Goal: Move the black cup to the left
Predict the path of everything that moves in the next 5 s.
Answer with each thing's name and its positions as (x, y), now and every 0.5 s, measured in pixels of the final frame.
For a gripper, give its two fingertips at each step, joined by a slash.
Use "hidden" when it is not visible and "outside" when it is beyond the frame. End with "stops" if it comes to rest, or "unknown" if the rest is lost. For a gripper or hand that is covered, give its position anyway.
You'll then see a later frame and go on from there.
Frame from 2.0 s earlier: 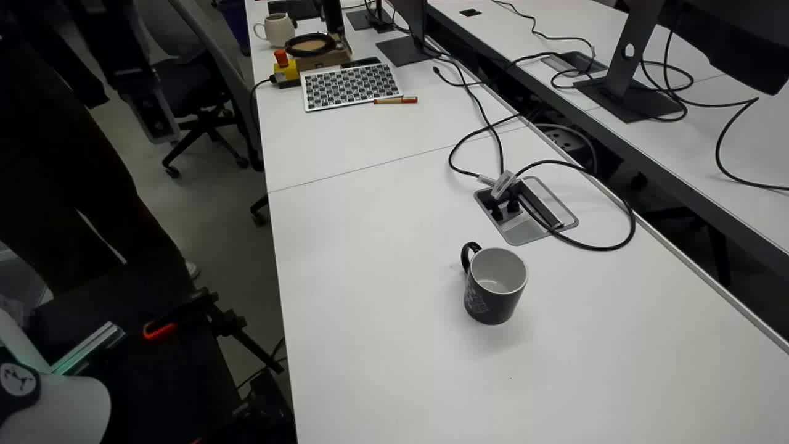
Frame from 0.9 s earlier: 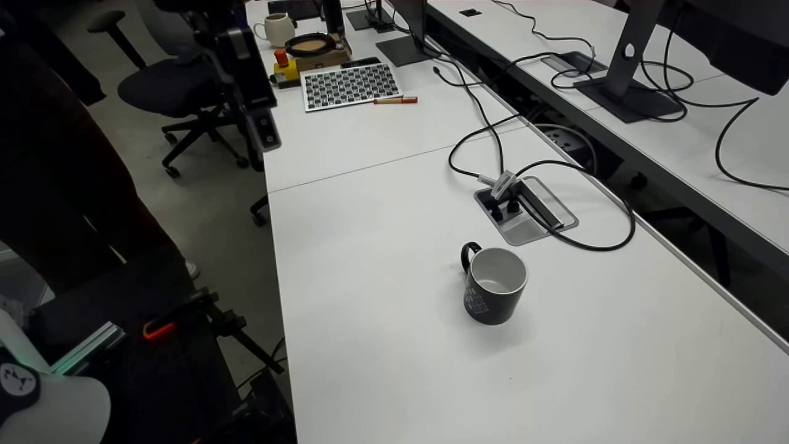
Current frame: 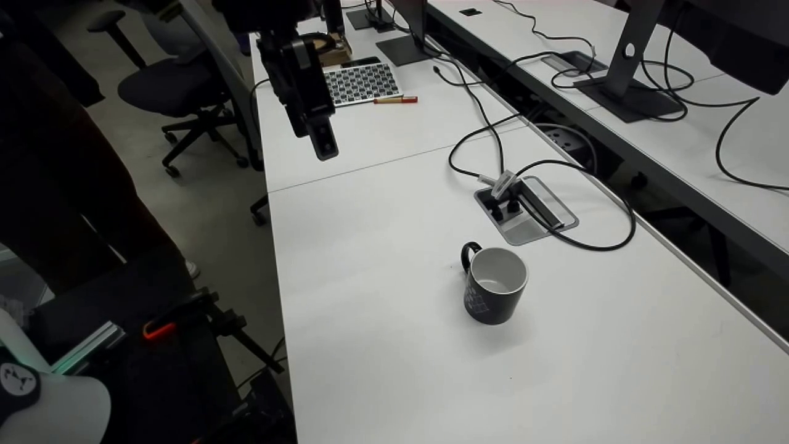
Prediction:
gripper: (332, 157)/(310, 137) (374, 200)/(355, 171) (409, 237)/(399, 201) (452, 226)/(439, 193) (452, 227)/(439, 195) (443, 225)/(436, 185) (479, 245)/(472, 203) (502, 258)/(493, 217) (514, 279)/(507, 238) (509, 285)/(505, 243) (505, 286)/(504, 247)

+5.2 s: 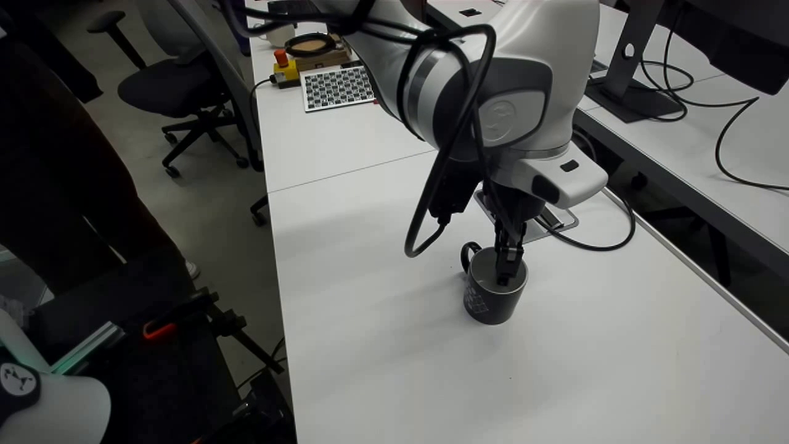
black mug: (494, 284) (495, 289) (497, 292) (495, 291) (473, 278) (450, 265) (436, 264) (432, 260) (418, 243) (402, 222) (394, 213)
gripper: (503, 286)/(502, 255) (501, 276)/(501, 269) (501, 275)/(501, 271) (500, 274)/(500, 270) (483, 260)/(482, 256) (451, 248)/(449, 244) (437, 245)/(435, 242) (435, 247)/(434, 243) (417, 226)/(415, 222) (402, 208)/(400, 205) (388, 197)/(386, 195)

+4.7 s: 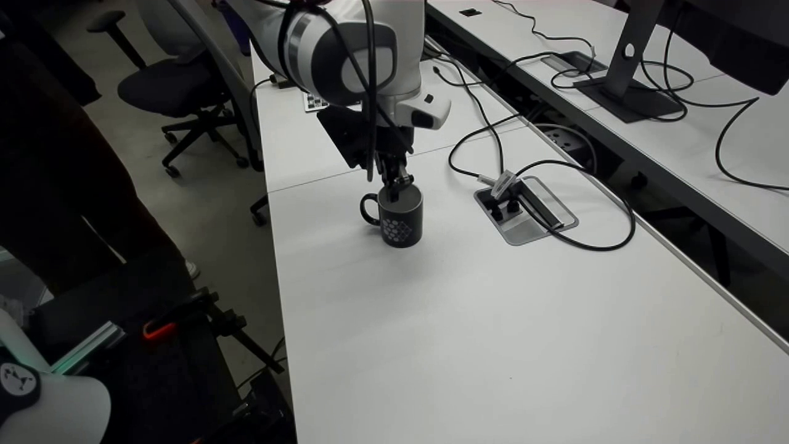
black mug: (396, 215) (392, 212) (390, 210) (374, 193) (369, 184) (366, 177) stops
gripper: (394, 202)/(392, 199) (387, 197)/(385, 194) (387, 197)/(385, 194) (372, 183)/(370, 181) (360, 168)/(357, 166) (360, 167)/(357, 166) (360, 167)/(357, 166) (360, 167)/(357, 166) (360, 167)/(357, 166) (368, 170)/(349, 161) (372, 169)/(344, 156)

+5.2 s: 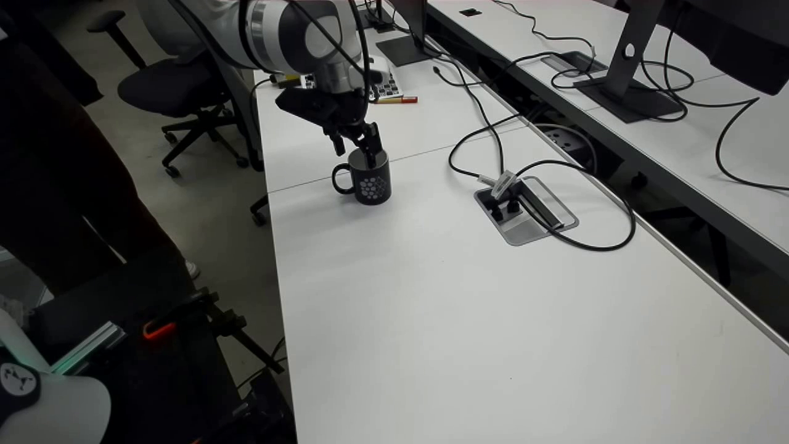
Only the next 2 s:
gripper: (372, 168)/(344, 155) (378, 143)/(349, 130) (395, 127)/(365, 115) (415, 131)/(385, 115) (418, 125)/(388, 109)

